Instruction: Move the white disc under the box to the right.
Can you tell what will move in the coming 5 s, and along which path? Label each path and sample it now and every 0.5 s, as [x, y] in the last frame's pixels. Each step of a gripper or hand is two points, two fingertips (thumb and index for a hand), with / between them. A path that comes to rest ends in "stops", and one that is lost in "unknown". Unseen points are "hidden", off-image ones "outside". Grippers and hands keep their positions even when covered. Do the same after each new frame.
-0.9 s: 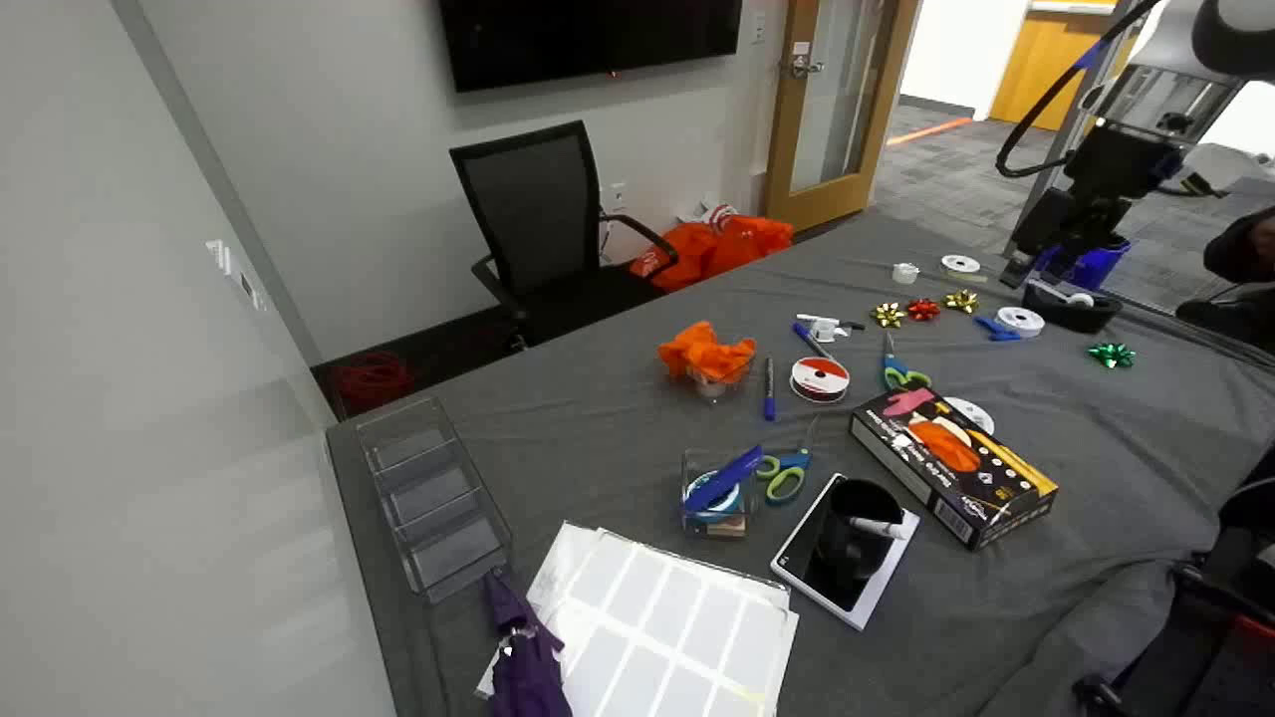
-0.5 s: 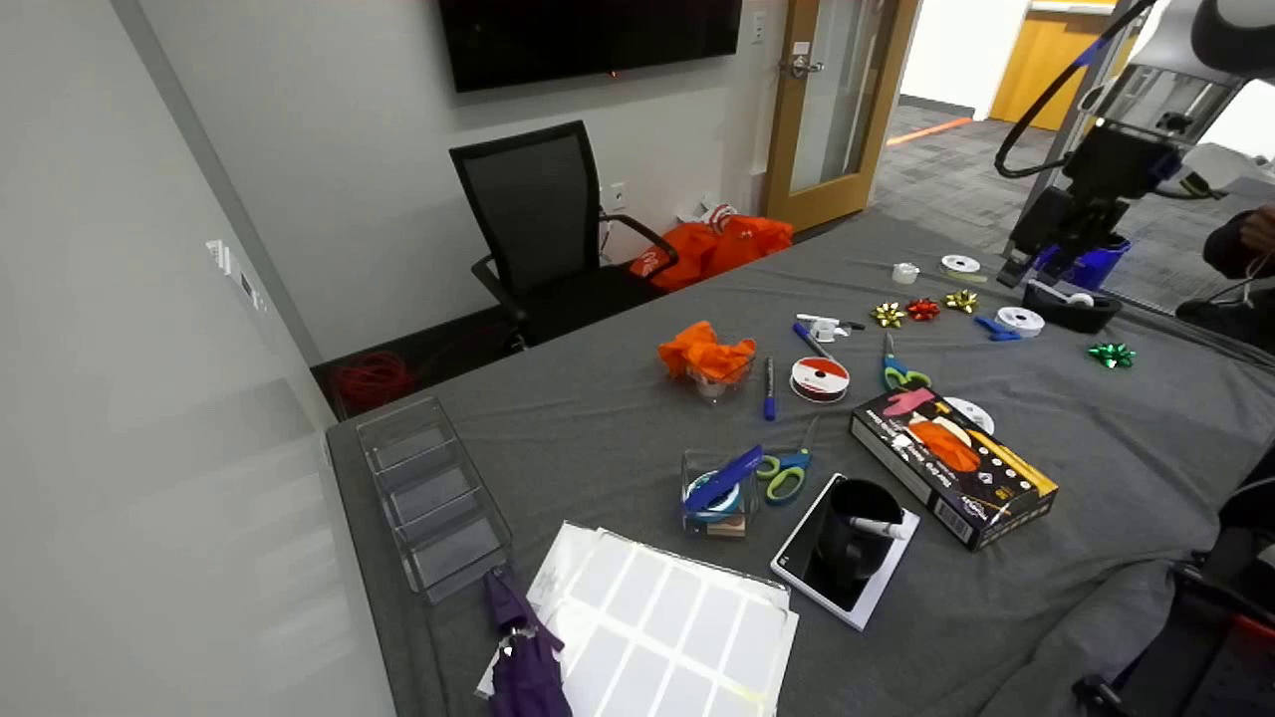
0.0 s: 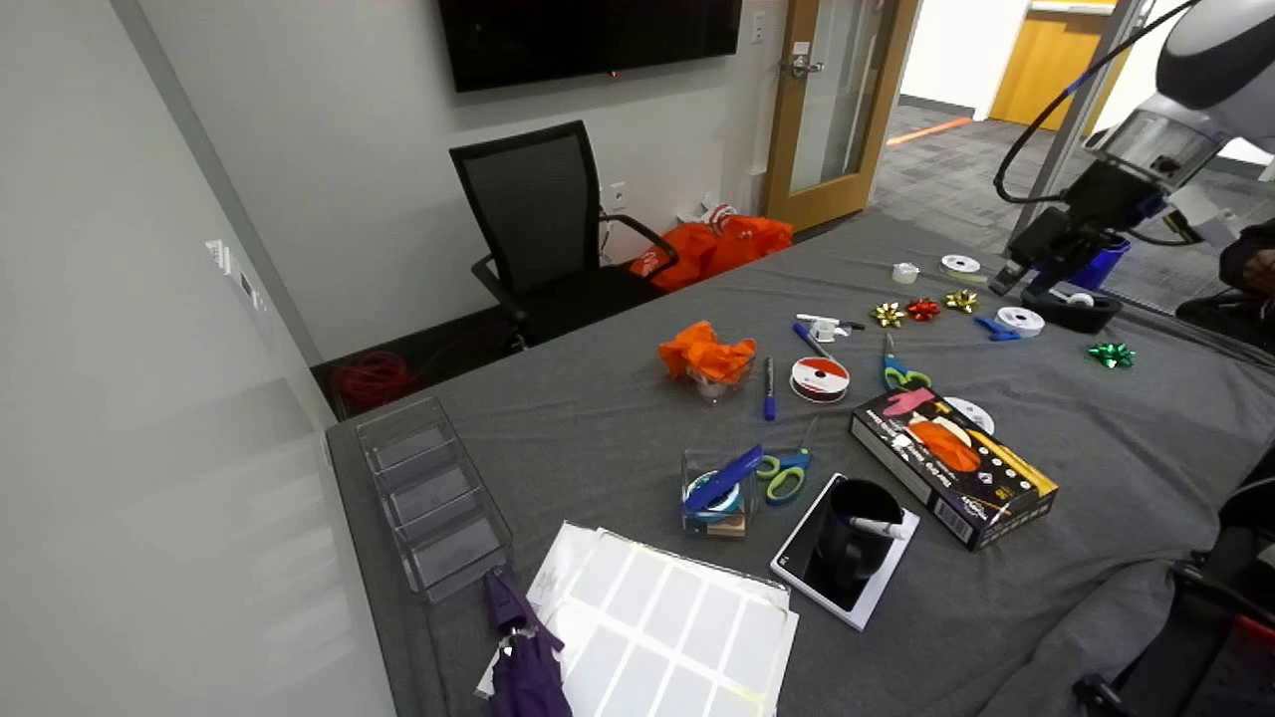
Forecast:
human hand: [1267, 257]/[1257, 269] outside outside [1232, 221]/[1226, 244] [1228, 240]/[1222, 264] [1218, 252]/[1229, 269] [1217, 248]/[1231, 267] [1227, 252]/[1239, 272] [1231, 254]/[1243, 274] [1230, 258]/[1241, 277] [1245, 239]/[1259, 259]
gripper: [1028, 297]/[1000, 292] [1020, 346]/[986, 339] [1009, 367]/[971, 365] [1009, 369]/[970, 368] [1010, 381]/[972, 378] [1013, 403]/[977, 405] [998, 403]/[965, 407] [995, 404]/[964, 402] [984, 412]/[960, 406] [969, 414]/[960, 411] [970, 411]/[970, 410]

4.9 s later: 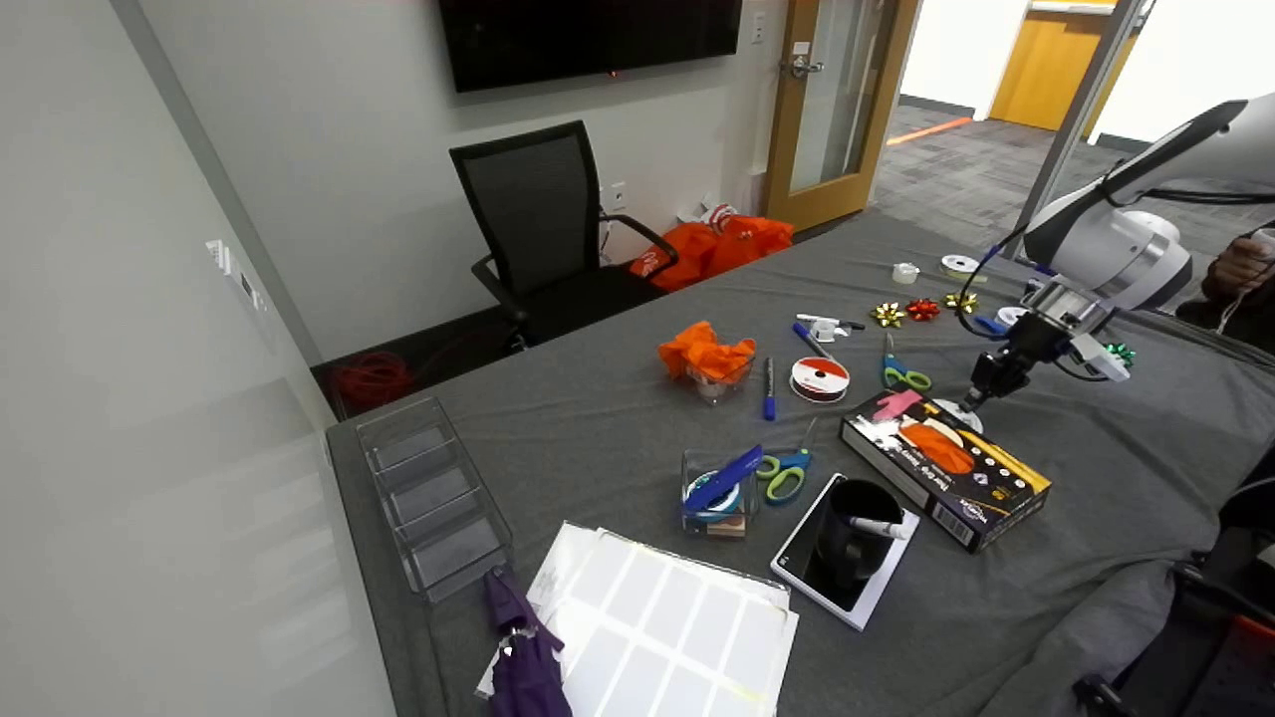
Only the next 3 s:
white ribbon spool disc: [948, 420] [974, 422] [989, 398] [1003, 372] [1022, 362] [1030, 377] [1030, 382]
gripper: [969, 411]/[968, 410] [994, 404]/[993, 403] [1036, 372]/[1035, 372] [1031, 352]/[1031, 352] [1047, 333]/[1047, 333] [1063, 349]/[1060, 348] [1076, 352]/[1055, 355]

